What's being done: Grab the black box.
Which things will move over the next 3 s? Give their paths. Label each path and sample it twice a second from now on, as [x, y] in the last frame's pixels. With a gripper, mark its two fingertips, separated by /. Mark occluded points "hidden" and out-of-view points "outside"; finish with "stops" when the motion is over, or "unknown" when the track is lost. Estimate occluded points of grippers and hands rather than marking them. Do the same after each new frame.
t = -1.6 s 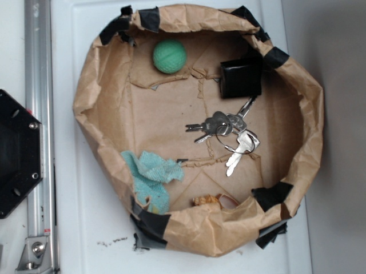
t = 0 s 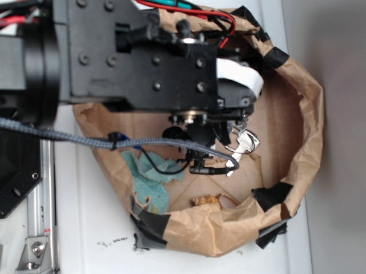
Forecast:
bunch of silver keys: [228, 134] [228, 134] [228, 134] [228, 134] [217, 133] [202, 131] [194, 131]
robot's right gripper: [211, 80]/[211, 135] [212, 79]/[211, 134] [234, 58]/[234, 108] [243, 57]/[245, 105] [247, 55]/[249, 99] [214, 55]/[216, 99] [207, 66]/[208, 121]

